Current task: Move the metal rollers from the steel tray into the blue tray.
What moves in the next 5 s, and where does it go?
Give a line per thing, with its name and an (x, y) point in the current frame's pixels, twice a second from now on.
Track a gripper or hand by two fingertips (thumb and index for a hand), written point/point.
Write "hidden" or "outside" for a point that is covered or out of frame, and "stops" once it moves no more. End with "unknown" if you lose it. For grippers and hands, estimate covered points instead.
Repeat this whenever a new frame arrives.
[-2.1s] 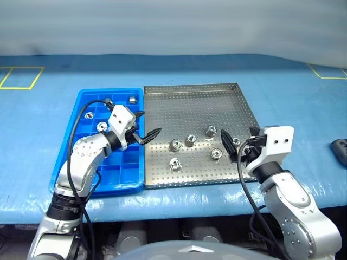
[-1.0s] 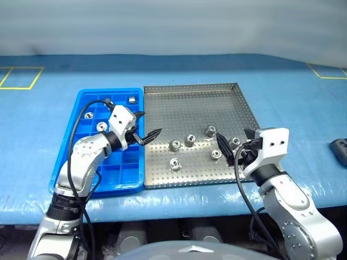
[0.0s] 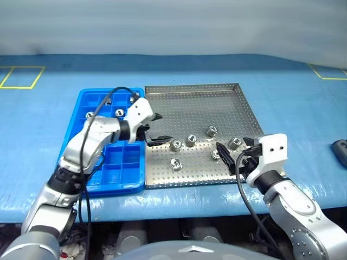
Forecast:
metal roller: (176, 145) (173, 145) (173, 145) (156, 138) (129, 127) (103, 116) (99, 119) (96, 123) hidden hidden (68, 148)
metal roller: (191, 140) (189, 140) (187, 140) hidden hidden hidden hidden hidden (198, 143) (189, 141) (181, 139)
metal roller: (176, 164) (173, 164) (173, 164) (175, 164) (180, 165) (185, 166) (188, 166) (187, 166) (182, 165) (174, 165) (168, 164)
metal roller: (217, 154) (215, 153) (213, 153) hidden hidden hidden hidden hidden hidden hidden (208, 150)
metal roller: (211, 131) (209, 131) (207, 130) (211, 131) (218, 134) (225, 136) (227, 137) (227, 137) hidden hidden (201, 128)
metal roller: (235, 144) (232, 142) (230, 142) (234, 143) (241, 147) (248, 150) (251, 152) (250, 152) (244, 149) (233, 143) (224, 139)
left gripper: (163, 118)/(173, 138) (175, 129)/(182, 150) (174, 135)/(177, 152) (156, 132)/(160, 144) (127, 123)/(135, 129) (98, 114)/(111, 114) (93, 118)/(106, 117) (88, 117)/(105, 117) (104, 111)/(126, 114) (154, 115)/(169, 127) (183, 121)/(193, 138)
right gripper: (216, 142)/(243, 138) (208, 145)/(233, 140) (210, 144)/(237, 141) (200, 142)/(226, 136) (183, 140)/(206, 129) (167, 137)/(186, 121) (158, 142)/(177, 124) (163, 143)/(182, 127) (176, 143)/(197, 130) (193, 148)/(218, 139) (203, 151)/(231, 145)

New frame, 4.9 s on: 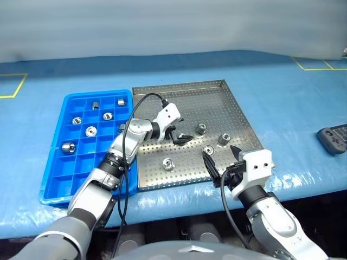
metal roller: (68, 148) (66, 149) (66, 149) (75, 144) hidden (100, 130) hidden hidden hidden (68, 148) (69, 147)
metal roller: (182, 139) (181, 139) (180, 139) (157, 107) (114, 120) (113, 141) (112, 151) (102, 158) hidden hidden hidden
metal roller: (168, 164) (167, 164) (166, 164) (172, 164) (185, 166) (189, 167) (188, 165) (178, 165) (172, 164) (168, 164) (170, 161)
metal roller: (208, 151) (207, 150) (206, 150) (213, 152) hidden (233, 161) (232, 161) (220, 155) (213, 153) (208, 151) (208, 151)
metal roller: (201, 128) (200, 128) (199, 128) (207, 130) (225, 136) (229, 138) (228, 137) (215, 132) (207, 130) (201, 128) (202, 128)
metal roller: (224, 139) (223, 139) (222, 138) hidden (248, 151) (253, 153) (251, 153) hidden hidden (224, 139) (224, 139)
left gripper: (184, 120)/(194, 137) (179, 127)/(188, 142) (177, 134)/(183, 145) (151, 105)/(164, 112) (107, 119)/(122, 123) (106, 139)/(120, 142) (107, 126)/(131, 133) (162, 121)/(174, 141) (171, 139)/(173, 160) (176, 157)/(170, 178) (173, 156)/(170, 170)
right gripper: (203, 151)/(230, 145) (204, 150)/(231, 145) (203, 148)/(230, 143) (185, 142)/(210, 131) (158, 146)/(176, 127) (153, 153)/(169, 133) (160, 151)/(178, 133) (196, 148)/(220, 136) (196, 157)/(221, 146) (195, 164)/(221, 153) (191, 160)/(216, 148)

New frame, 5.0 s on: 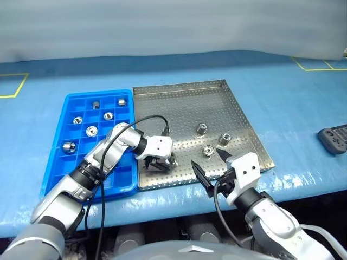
metal roller: (69, 147) (87, 136) (117, 124) (150, 116) (151, 116) (137, 118) hidden (86, 136) (77, 142) stops
metal roller: hidden hidden (130, 145) (157, 139) (158, 139) (146, 140) (133, 143) hidden (94, 161) stops
metal roller: (170, 161) (139, 129) (105, 140) (104, 139) (123, 134) (124, 138) hidden (79, 172) (71, 178) stops
metal roller: (208, 151) hidden hidden (276, 193) (278, 195) (265, 184) (252, 173) (222, 155) (214, 152) stops
metal roller: (202, 128) (218, 134) (246, 147) (278, 167) (280, 169) (266, 158) (250, 148) (216, 133) (208, 130) stops
metal roller: (224, 139) (242, 147) (269, 166) (300, 193) (303, 196) (290, 181) (273, 167) hidden (229, 140) (229, 140) hidden
left gripper: (173, 156)/(170, 170) (135, 124)/(148, 131) (98, 138)/(114, 138) (97, 136)/(113, 135) (117, 131)/(131, 134) (117, 134)/(131, 138) (127, 110)/(148, 120) (168, 113)/(187, 128) (184, 135)/(197, 156) (189, 142)/(202, 165) (185, 136)/(201, 157)
right gripper: (191, 160)/(216, 148) (169, 156)/(187, 136) (145, 163)/(156, 138) (139, 168)/(150, 142) (145, 168)/(156, 141) (147, 163)/(162, 139) (162, 149)/(181, 131) (207, 136)/(233, 133) (212, 141)/(238, 140) (203, 146)/(225, 142) (206, 147)/(220, 145)

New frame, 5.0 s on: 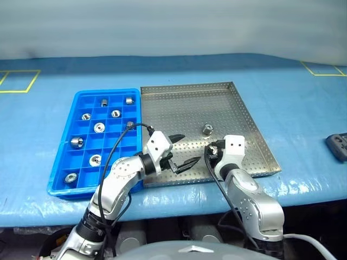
metal roller: (77, 142) (81, 140) (101, 131) (122, 122) (141, 117) (132, 119) (123, 122) (105, 129) (93, 135) (87, 137) (95, 134)
metal roller: (95, 160) (99, 158) (115, 151) (133, 144) (150, 140) hidden hidden hidden hidden (103, 157) (110, 154)
metal roller: (71, 178) (75, 175) (83, 170) hidden (126, 146) (118, 149) (111, 153) (95, 162) (84, 169) (78, 174) hidden
metal roller: (213, 150) (200, 132) (173, 123) (158, 121) (159, 124) (155, 127) (150, 129) hidden hidden (121, 138) (129, 135)
metal roller: (208, 129) hidden (232, 139) (252, 150) (272, 161) (262, 156) (253, 150) (236, 141) (224, 136) (212, 132) (188, 128)
metal roller: hidden (236, 143) (255, 156) (275, 170) (294, 186) (286, 178) (277, 171) (260, 158) (248, 150) (243, 147) (250, 152)
left gripper: (185, 136)/(201, 157) (164, 125)/(183, 140) (125, 126)/(149, 133) (114, 129)/(139, 136) (116, 129)/(142, 136) (128, 126)/(152, 136) (140, 124)/(162, 135) (152, 125)/(174, 137) (158, 126)/(179, 140) (157, 128)/(178, 142) (140, 131)/(162, 143)
right gripper: (206, 147)/(220, 145) (192, 127)/(207, 125) (165, 120)/(178, 116) (151, 121)/(162, 116) (153, 124)/(164, 119) (166, 121)/(181, 117) (179, 118)/(197, 115) (198, 119)/(219, 117) (203, 124)/(222, 123) (201, 127)/(218, 126) (179, 126)/(193, 122)

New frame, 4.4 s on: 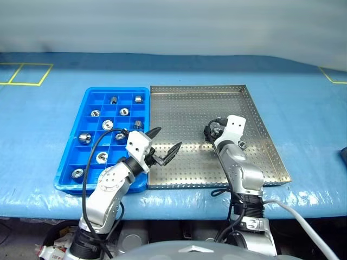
metal roller: (85, 138) (93, 134) (101, 130) (104, 129) (98, 132) (92, 135) (79, 142) (78, 142) (79, 142) (86, 138) (101, 131)
metal roller: (102, 158) (109, 154) (116, 151) (118, 149) (113, 151) (108, 152) (98, 158) (97, 158) (98, 158) (104, 155) (117, 148)
metal roller: (78, 174) hidden hidden hidden hidden (83, 170) (73, 178) (72, 179) (72, 178) (78, 174) (91, 164)
metal roller: (120, 138) (127, 136) (135, 133) (137, 132) (132, 134) (126, 135) (114, 140) (115, 140) (115, 140) (121, 138) (134, 134)
metal roller: (217, 133) (193, 129) (169, 125) (155, 133) (148, 144) (142, 155) hidden hidden hidden hidden hidden
metal roller: (241, 146) (248, 151) (255, 156) (258, 157) (254, 154) (249, 150) (234, 142) (235, 142) (230, 141) (205, 137) (171, 140)
left gripper: (161, 128)/(182, 142) (143, 131)/(166, 143) (125, 133)/(150, 143) (124, 136)/(148, 146) (137, 133)/(158, 146) (150, 131)/(169, 146) (166, 133)/(183, 151) (168, 134)/(185, 152) (163, 135)/(181, 151) (145, 137)/(165, 150) (116, 147)/(139, 156)
right gripper: (206, 127)/(223, 127) (183, 126)/(198, 123) (160, 125)/(173, 119) (157, 128)/(173, 121) (177, 121)/(198, 118) (196, 115)/(223, 114) (217, 125)/(242, 124) (222, 135)/(243, 133) (220, 138)/(236, 135) (196, 136)/(211, 131) (162, 142)/(175, 134)

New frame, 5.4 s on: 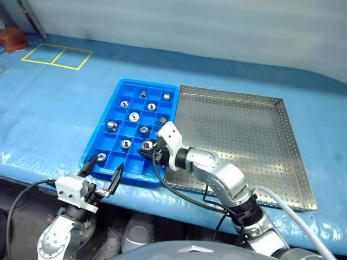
metal roller: (112, 126) (121, 123) (127, 121) (127, 121) (127, 121) (127, 121) (127, 121) (127, 121) (127, 121) (126, 121) (124, 122)
metal roller: (126, 144) (134, 141) (139, 140) (139, 140) (149, 126) hidden (290, 170) (253, 164) (216, 158) (216, 158) hidden
metal roller: (101, 158) (109, 153) (114, 151) stops
metal roller: (144, 131) (152, 130) (157, 129) (145, 126) (149, 113) hidden (299, 173) hidden hidden (267, 176) (264, 174)
metal roller: (147, 146) (145, 155) (146, 160) stops
left gripper: (98, 156)/(123, 163) (102, 158)/(126, 167) (105, 158)/(129, 169) (106, 157)/(129, 168) (107, 156)/(130, 167) (108, 156)/(130, 168) (109, 155)/(131, 167) (110, 154)/(132, 166) (111, 154)/(132, 166) (111, 151)/(133, 164) (115, 139)/(136, 154)
right gripper: (138, 151)/(151, 140) (134, 158)/(148, 143) (131, 162)/(147, 144) (132, 162)/(147, 144) (132, 162)/(148, 144) (132, 161)/(148, 144) (132, 161)/(148, 144) (132, 161)/(148, 144) (132, 161)/(148, 144) (134, 159)/(149, 142) (140, 148)/(156, 131)
human hand: outside outside (177, 125)/(174, 119) (149, 127)/(144, 122) (152, 113)/(147, 108) outside (297, 183)/(280, 162) (297, 190)/(285, 171) (287, 191)/(282, 176) (264, 181)/(260, 168) outside

